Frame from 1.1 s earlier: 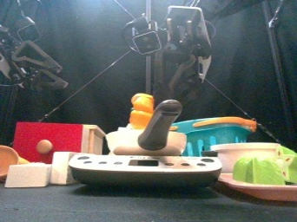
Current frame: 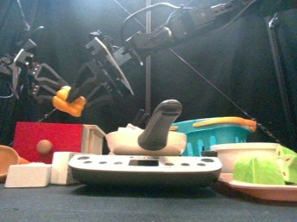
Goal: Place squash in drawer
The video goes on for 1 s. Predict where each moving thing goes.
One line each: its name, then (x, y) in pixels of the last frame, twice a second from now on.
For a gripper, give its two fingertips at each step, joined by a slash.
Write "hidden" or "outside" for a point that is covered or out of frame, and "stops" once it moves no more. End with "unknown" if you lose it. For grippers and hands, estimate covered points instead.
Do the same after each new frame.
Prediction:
orange toy squash: (69, 102) (58, 128) hidden
right gripper: (68, 101)/(81, 108) (58, 113)/(69, 122) (56, 114)/(71, 127)

